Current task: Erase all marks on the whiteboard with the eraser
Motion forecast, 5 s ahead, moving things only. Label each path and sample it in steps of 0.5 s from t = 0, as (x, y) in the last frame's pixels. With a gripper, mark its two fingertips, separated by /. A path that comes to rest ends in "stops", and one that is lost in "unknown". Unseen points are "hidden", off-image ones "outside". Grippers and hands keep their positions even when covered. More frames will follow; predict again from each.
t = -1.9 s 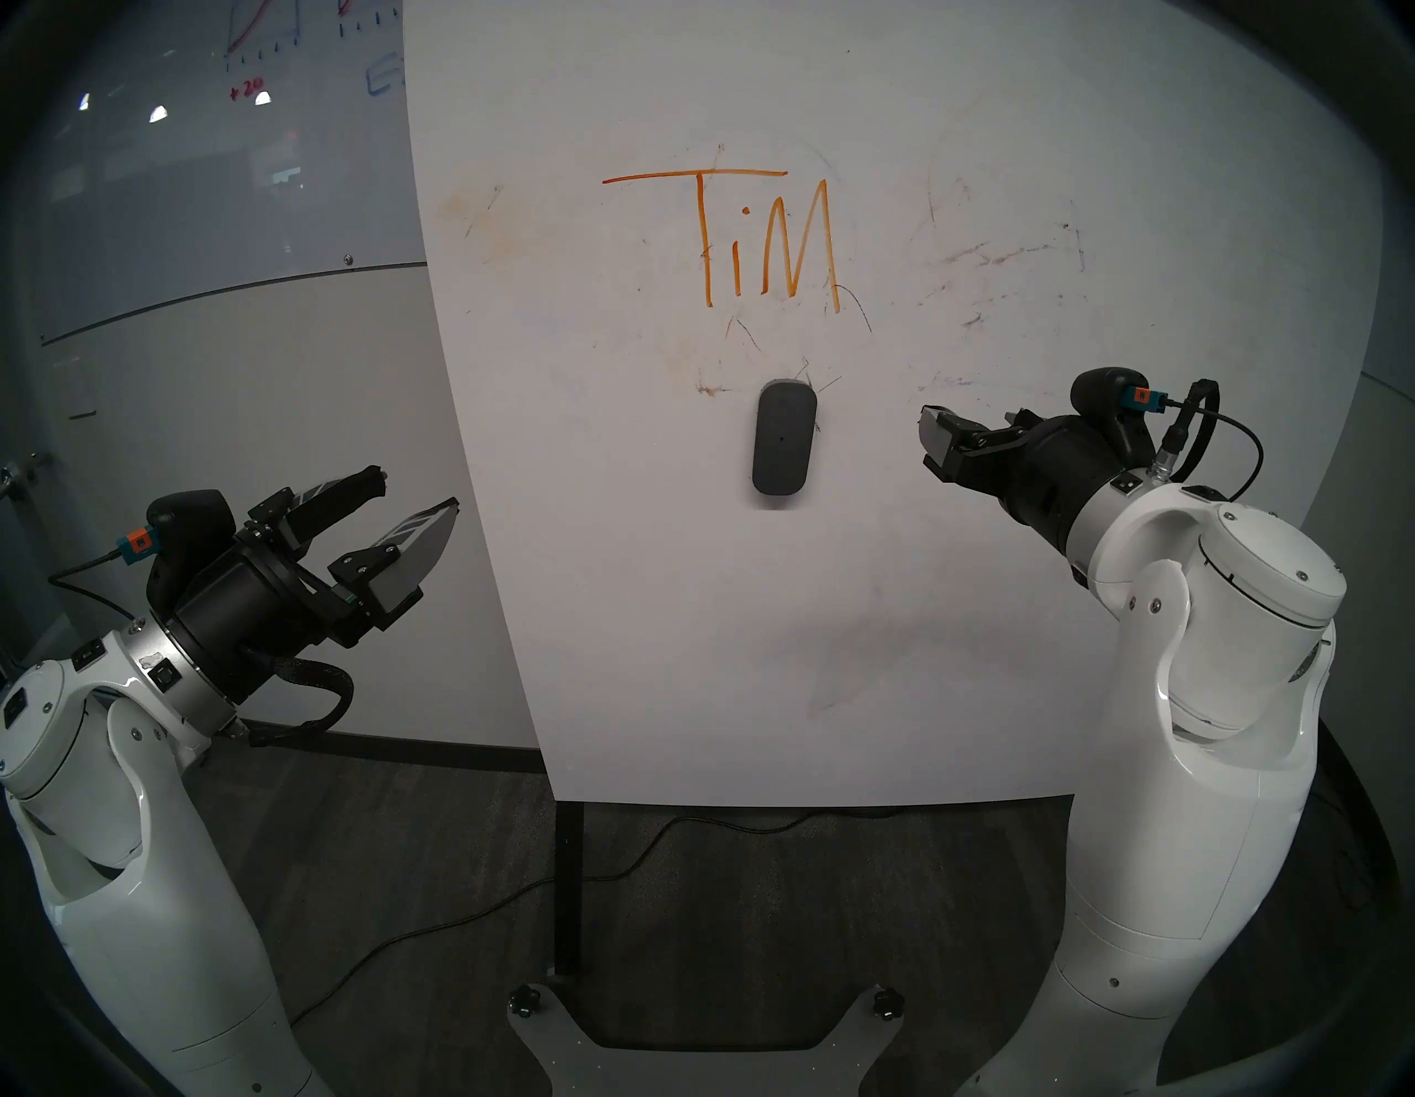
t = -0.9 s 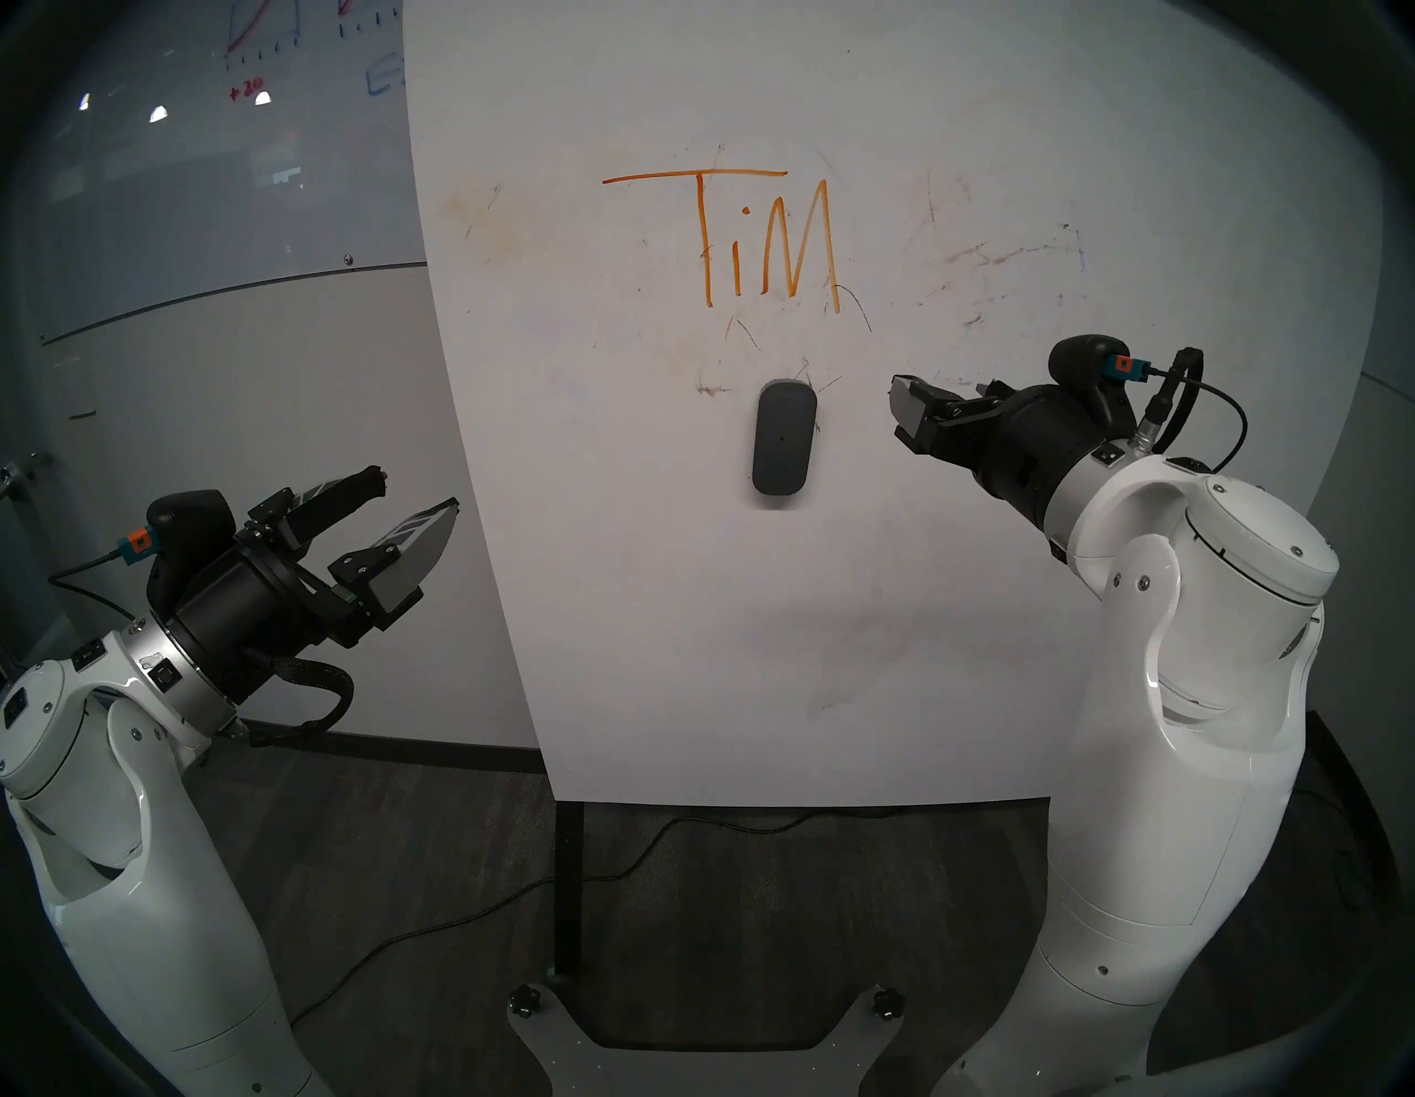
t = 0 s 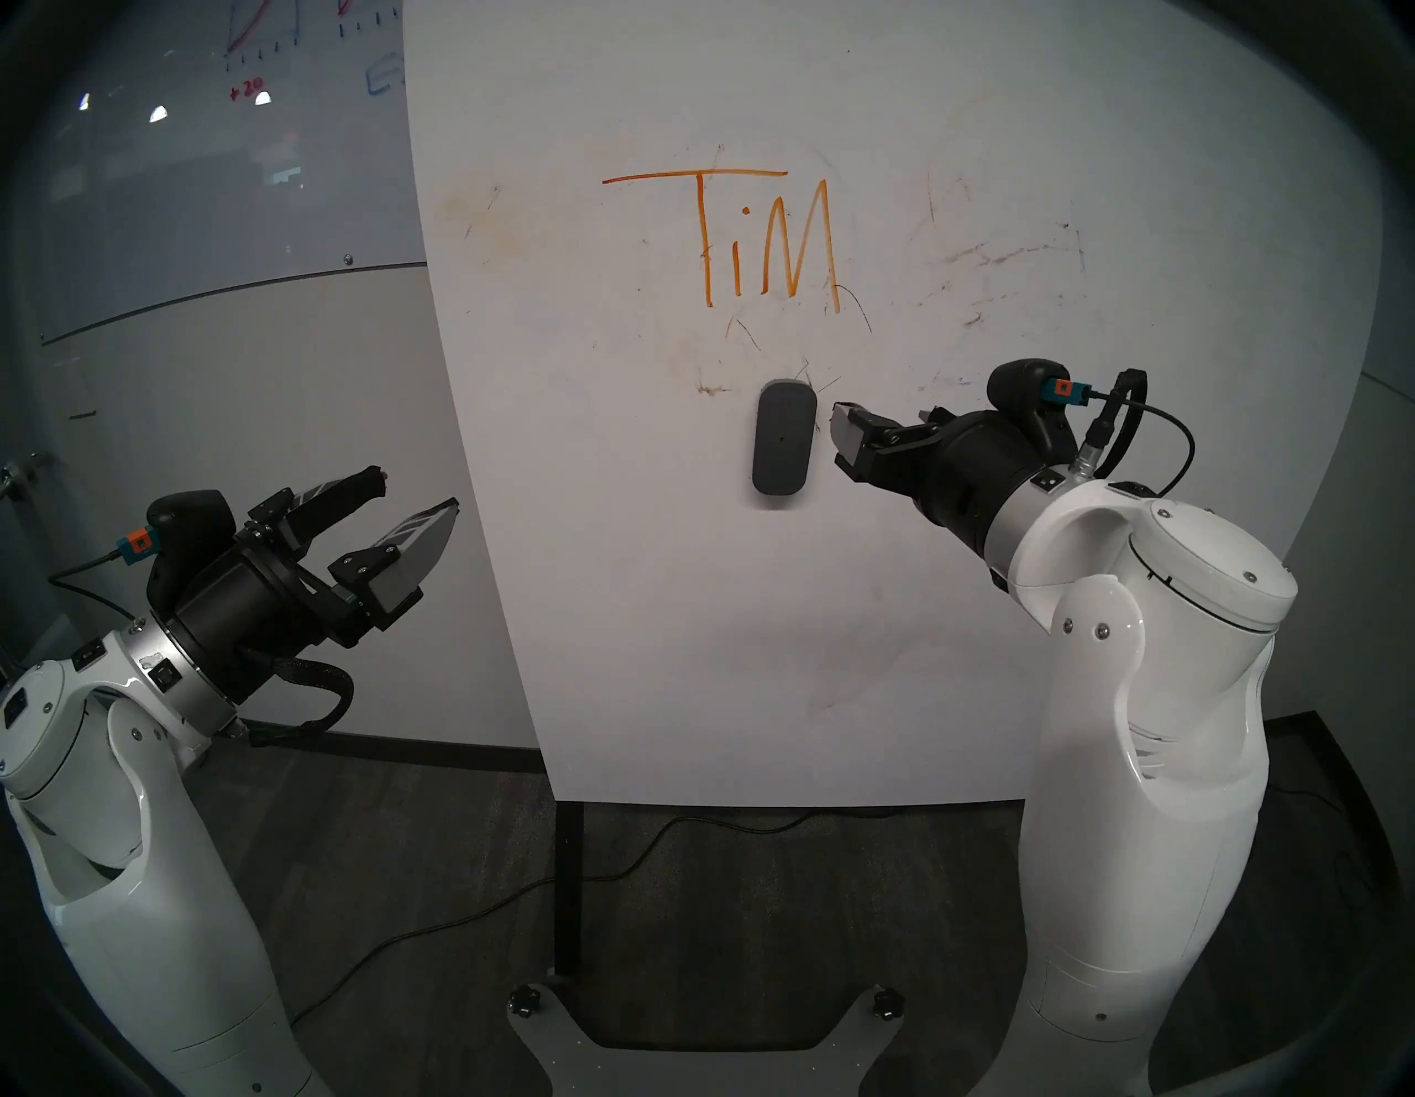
robot's right gripper: (919, 414)/(839, 409) (879, 427)/(798, 420) (846, 439)/(764, 428) (821, 455)/(737, 443) (797, 472)/(713, 461) (777, 481)/(694, 473) (787, 469)/(704, 459) (790, 463)/(708, 452) (791, 468)/(713, 460) (808, 454)/(732, 445) (799, 462)/(727, 455)

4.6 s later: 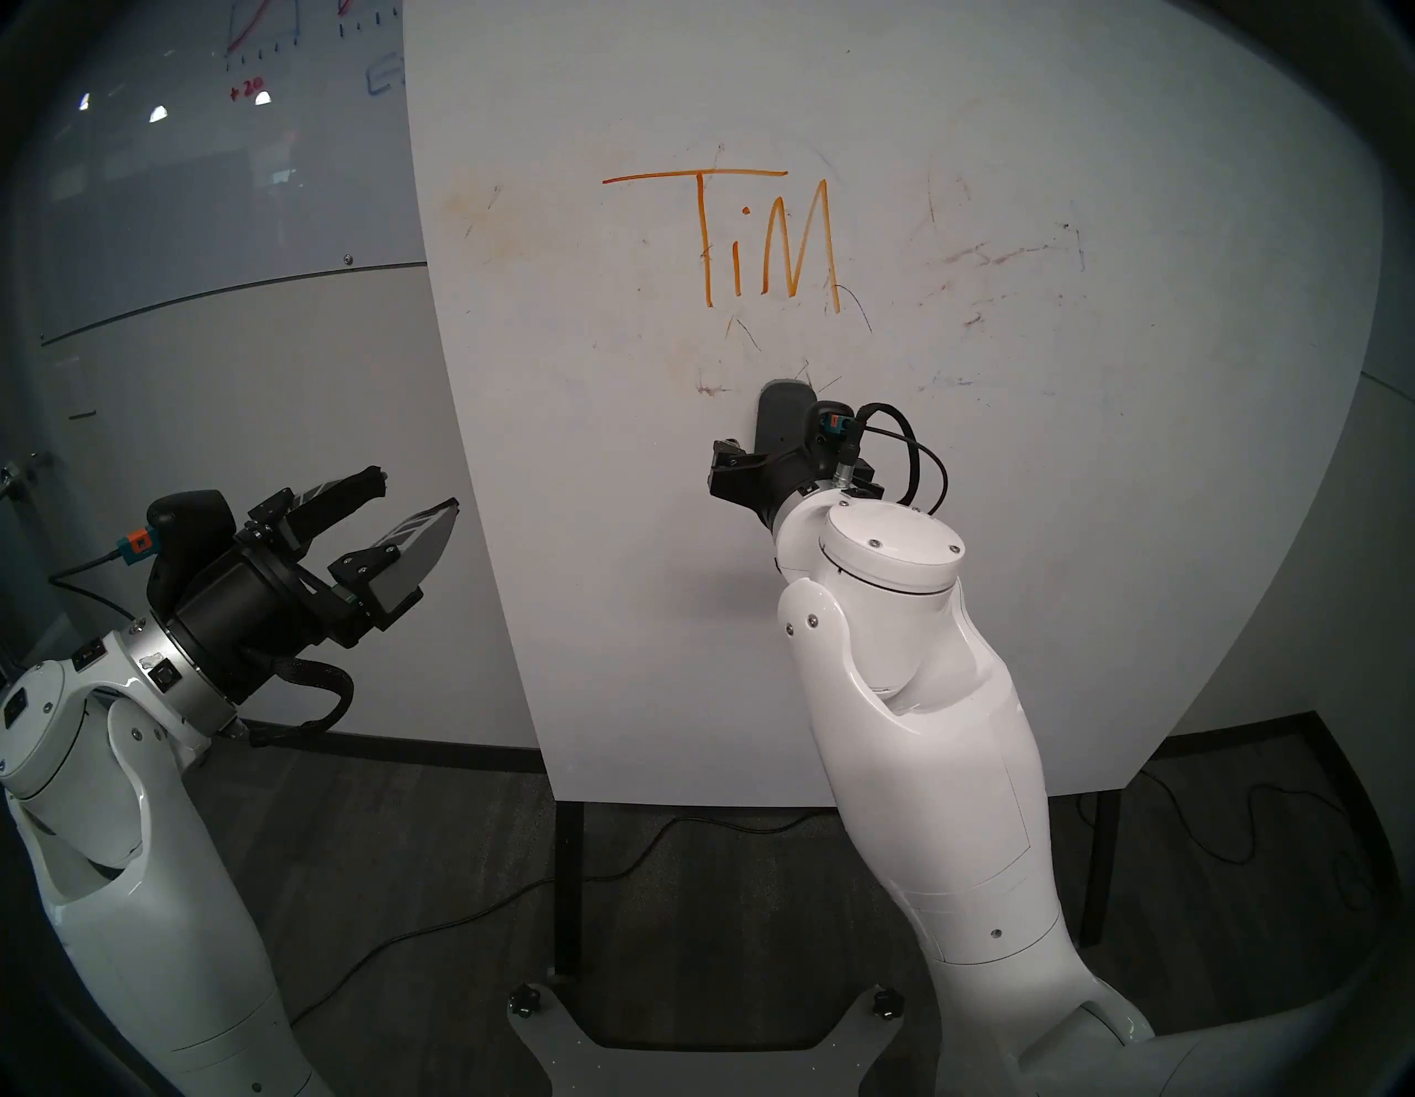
dark gray whiteboard eraser: (783, 436) (783, 436) (783, 436) (783, 436) (779, 435) (776, 434) (775, 430) (772, 405) (772, 365) (773, 319) (773, 269)
robot's right gripper: (807, 454)/(731, 445) (800, 460)/(727, 454) (805, 452)/(733, 445) (810, 442)/(738, 433) (803, 439)/(733, 429) (793, 435)/(747, 429) (788, 433)/(752, 429) (784, 404)/(749, 400) (788, 366)/(752, 364) (791, 313)/(752, 312) (792, 262)/(752, 262)

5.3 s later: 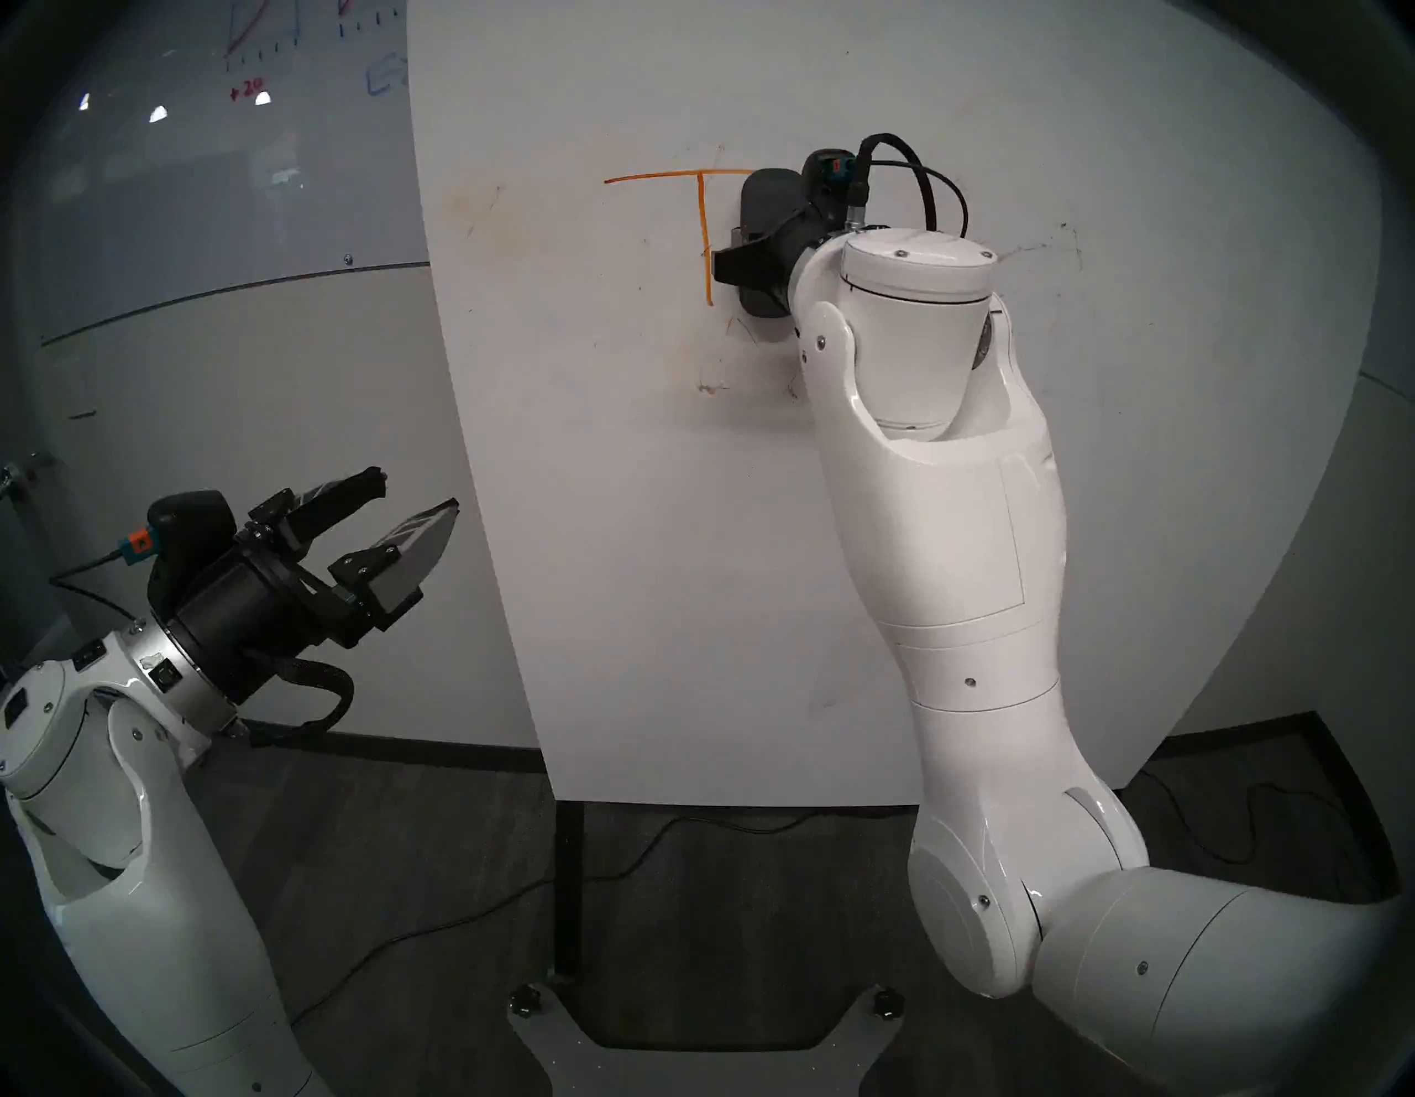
dark gray whiteboard eraser: (772, 241) (792, 192) (811, 173) (838, 206) (834, 250) (811, 301) (780, 360) (769, 382) (783, 371) (816, 336) (823, 296)
robot's right gripper: (793, 233)/(752, 234) (816, 183)/(774, 185) (838, 167)/(795, 167) (856, 205)/(816, 201) (847, 254)/(809, 249) (827, 296)/(792, 290) (780, 366)/(748, 360) (776, 383)/(745, 376) (789, 372)/(759, 365) (824, 336)/(793, 330) (828, 295)/(796, 290)

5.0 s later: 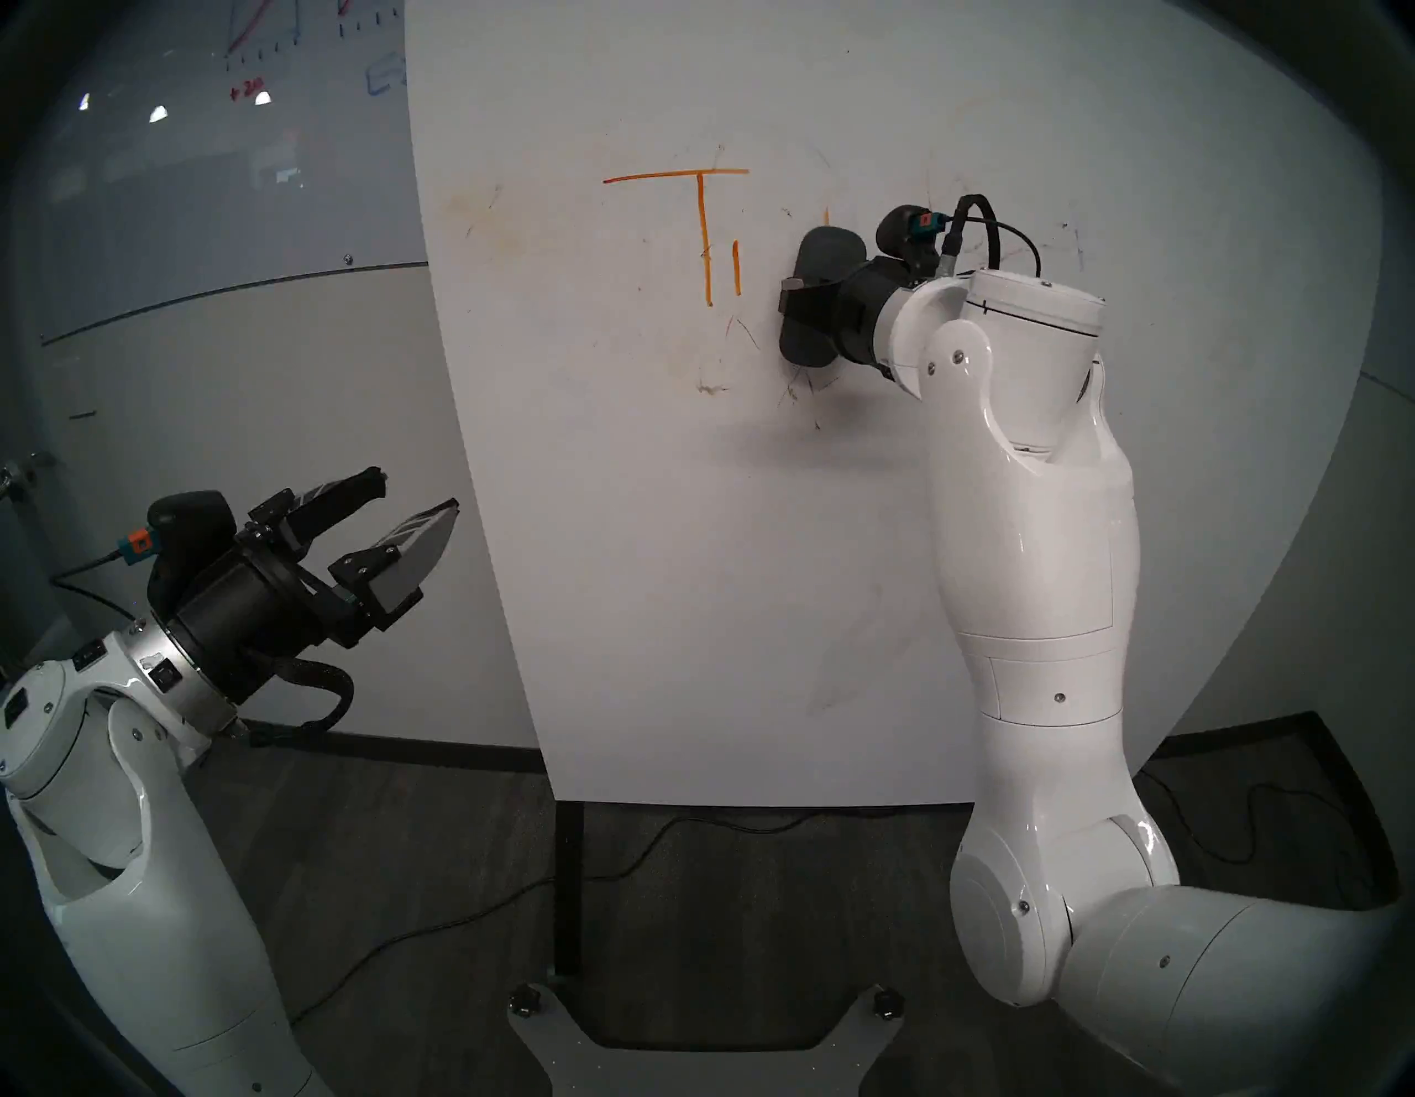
dark gray whiteboard eraser: (823, 296) (818, 257) (834, 226) (854, 185) (852, 185) (845, 194) (838, 203) (836, 212) (831, 164) (849, 106) (847, 135)
robot's right gripper: (828, 295)/(796, 290) (823, 252)/(790, 251) (838, 221)/(805, 222) (862, 182)/(827, 179) (867, 140)/(832, 134) (853, 148)/(819, 140) (841, 200)/(809, 193) (839, 210)/(808, 202) (835, 163)/(802, 154) (854, 102)/(820, 93) (852, 129)/(819, 119)

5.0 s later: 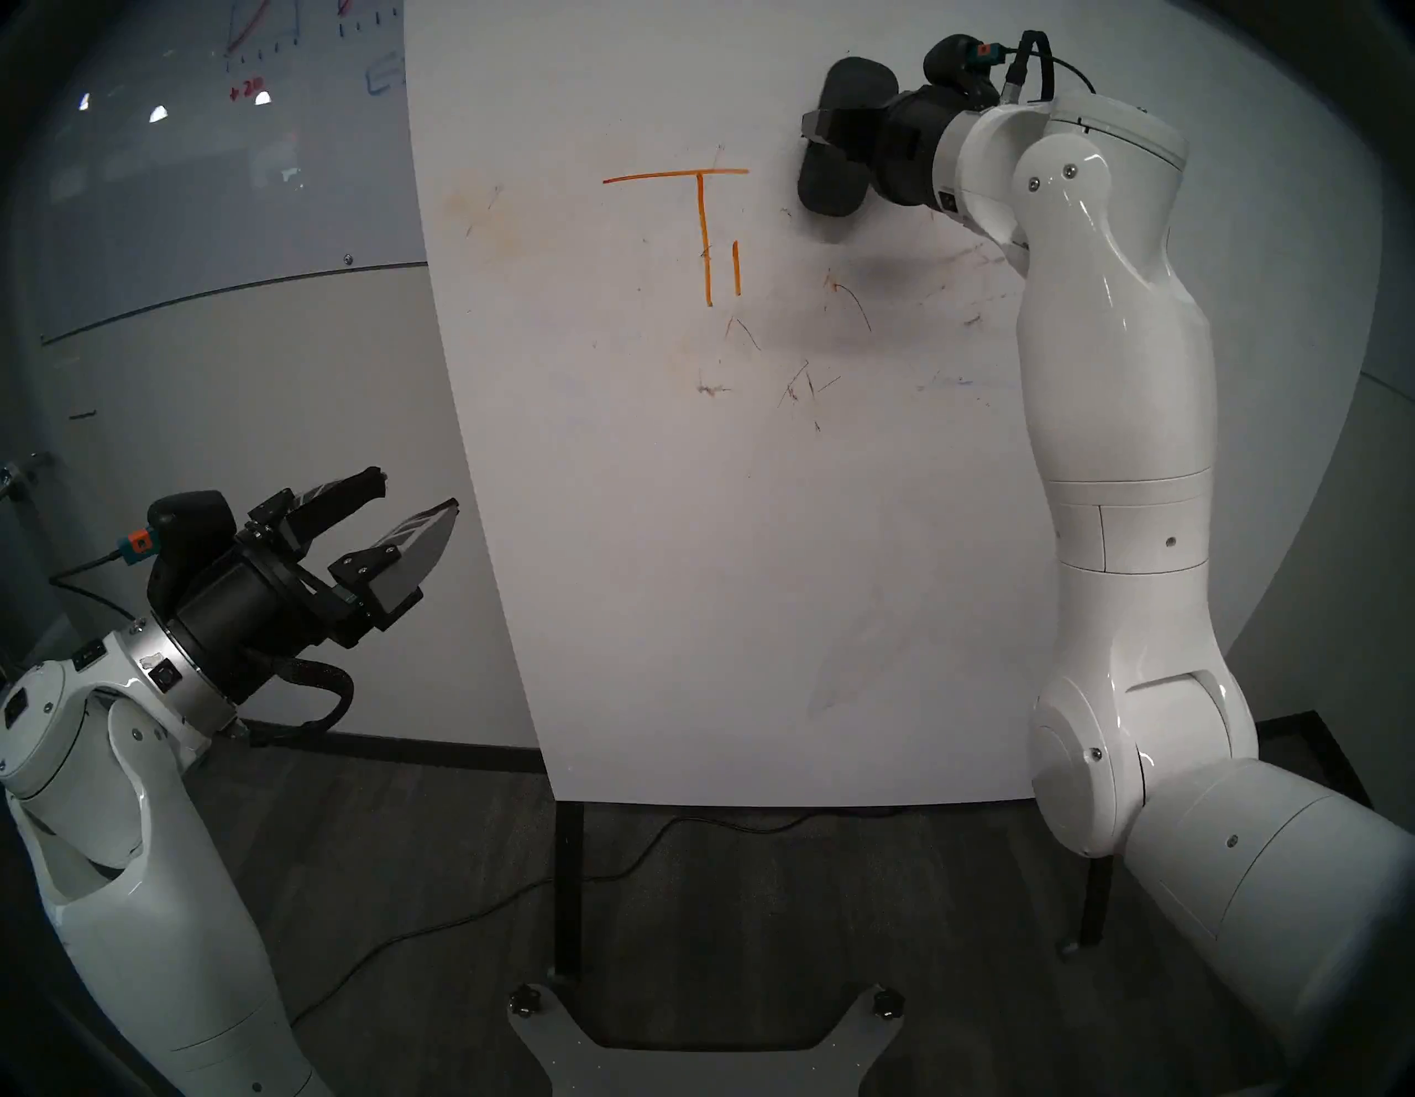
dark gray whiteboard eraser: (847, 135) (847, 181) (854, 224) (837, 263) (795, 297) (777, 291) (760, 285) (746, 281) stops
robot's right gripper: (852, 129)/(819, 119) (849, 177)/(818, 167) (856, 224)/(828, 213) (840, 258)/(812, 249) (799, 299)/(768, 298) (795, 289)/(764, 292) (766, 271)/(734, 276) (756, 276)/(724, 282) (747, 278)/(714, 285) (745, 278)/(711, 285) (755, 272)/(701, 283)

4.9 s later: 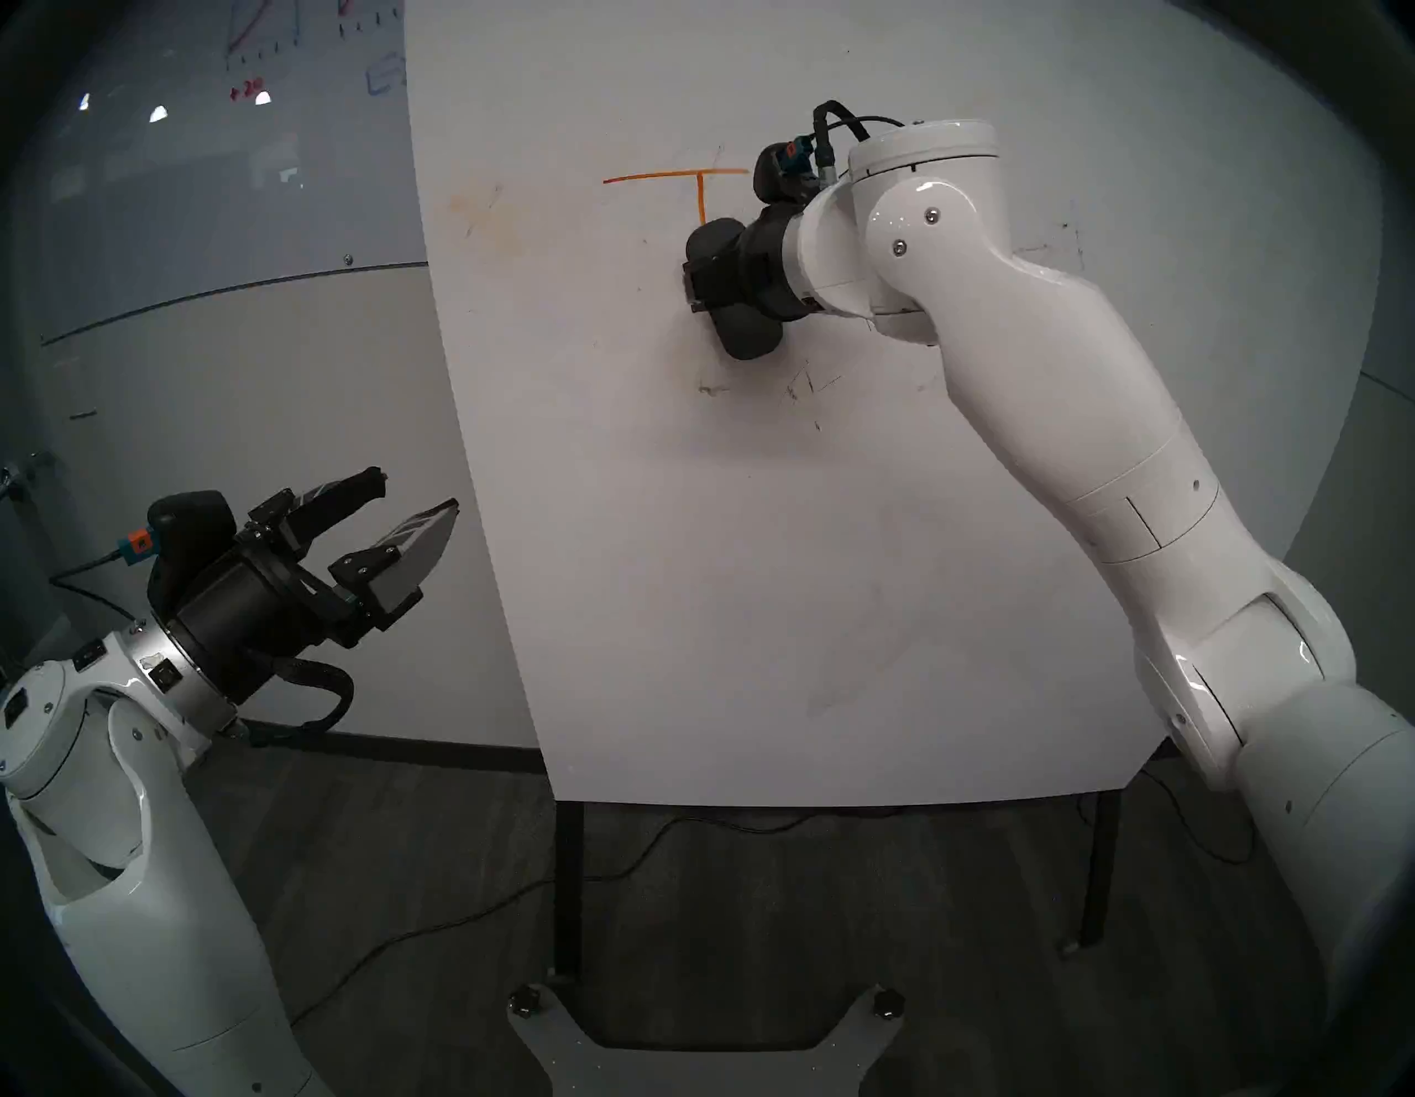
dark gray whiteboard eraser: (734, 288) (756, 279) (769, 279) (766, 284) (763, 284) (764, 277) stops
robot's right gripper: (752, 274)/(701, 284) (774, 257)/(710, 270) (792, 252)/(719, 270) (789, 258)/(716, 281) (783, 254)/(711, 276) (781, 235)/(708, 258) (768, 208)/(694, 231) (772, 194)/(696, 217) (813, 200)/(736, 210) (875, 237)/(800, 244) (910, 291)/(836, 300)

